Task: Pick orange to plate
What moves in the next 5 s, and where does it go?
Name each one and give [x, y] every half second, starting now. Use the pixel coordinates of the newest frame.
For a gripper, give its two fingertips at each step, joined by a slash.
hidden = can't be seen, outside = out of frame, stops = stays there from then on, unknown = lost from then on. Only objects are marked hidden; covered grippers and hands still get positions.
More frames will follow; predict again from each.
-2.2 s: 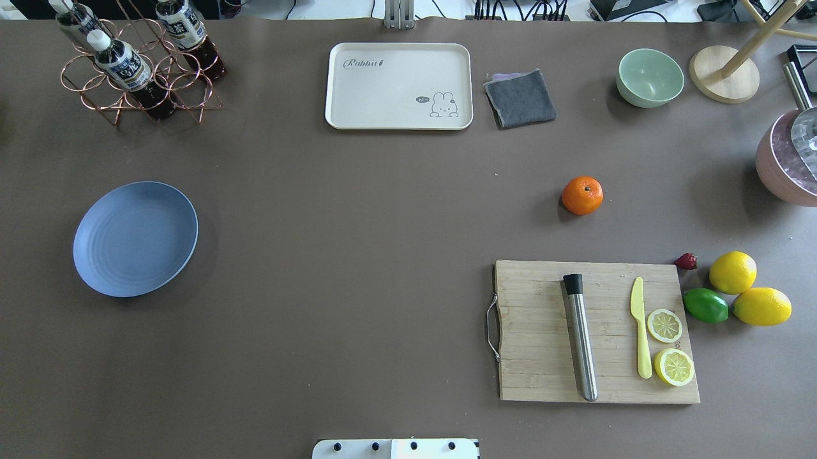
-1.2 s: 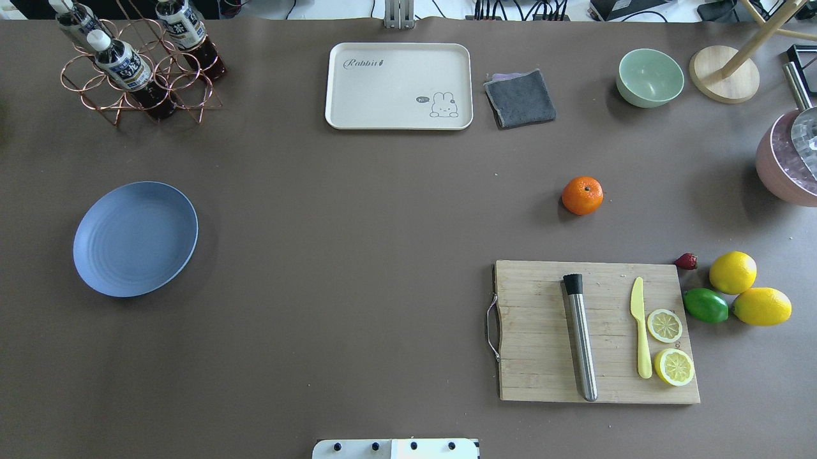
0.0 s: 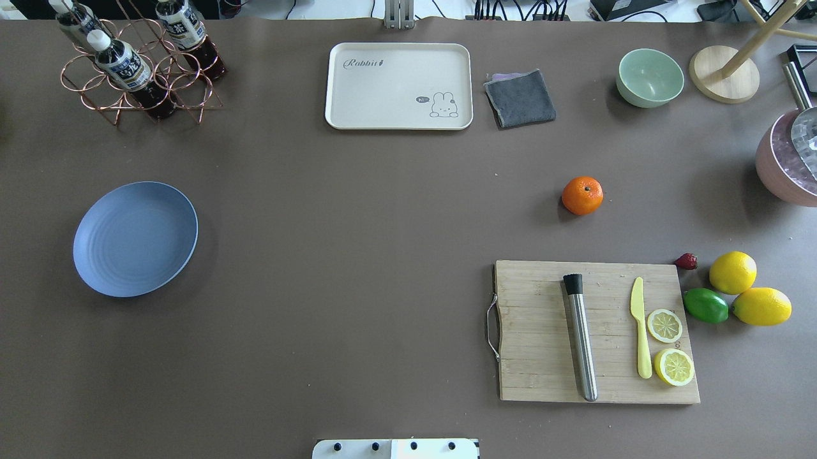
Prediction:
blue plate: [135, 240] [135, 240] [135, 240] [135, 240] [135, 240] [142, 240] [204, 220] [279, 196] [353, 192] [393, 215] [400, 223]
robot's left gripper: outside outside outside [26, 198]/[64, 200] [69, 225]/[102, 225] [88, 232]/[109, 233] [104, 229]/[106, 229] [176, 188]/[178, 187] [303, 196]/[305, 196] [340, 222]/[344, 221] [276, 188]/[309, 183]
robot's right gripper: outside outside [803, 138]/outside [743, 135]/[792, 137] [736, 135]/[785, 138] [734, 136]/[783, 138] [733, 136]/[782, 138] [731, 138]/[779, 140] [729, 141]/[777, 142] [727, 143]/[775, 144] [681, 143]/[728, 146]

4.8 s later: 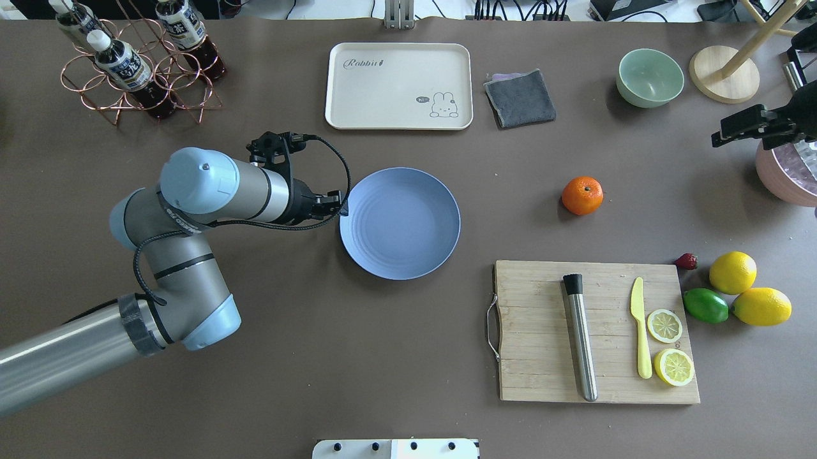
orange: [582, 195] [582, 195] [582, 195] [583, 195] [584, 195] [584, 195] [584, 195] [583, 195] [579, 194] [558, 186] [477, 184]
robot's left gripper: [322, 214]/[341, 211] [174, 146]/[217, 144] outside/[6, 91] outside outside outside outside outside outside outside outside
robot's right gripper: [713, 142]/[760, 144] [632, 149]/[682, 152] [593, 172]/[642, 172] [578, 186]/[625, 185] [563, 194]/[607, 192] [553, 193]/[597, 192] [553, 193]/[597, 191] [552, 193]/[597, 191] [554, 197]/[596, 195] [547, 178]/[576, 179] [449, 171]/[479, 180]

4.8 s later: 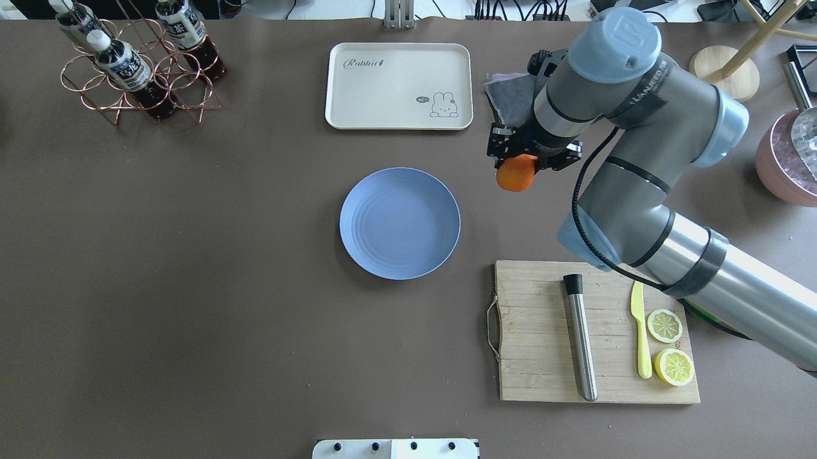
orange: [517, 172] [424, 200] [407, 211] [401, 217] [402, 214] stops
robot's right gripper: [498, 166]/[528, 172] [405, 192]/[433, 201] [388, 207]/[416, 216] [387, 210]/[415, 218] [382, 204]/[421, 217] [405, 142]/[454, 157] [581, 84]/[634, 88] [815, 93]/outside outside outside outside

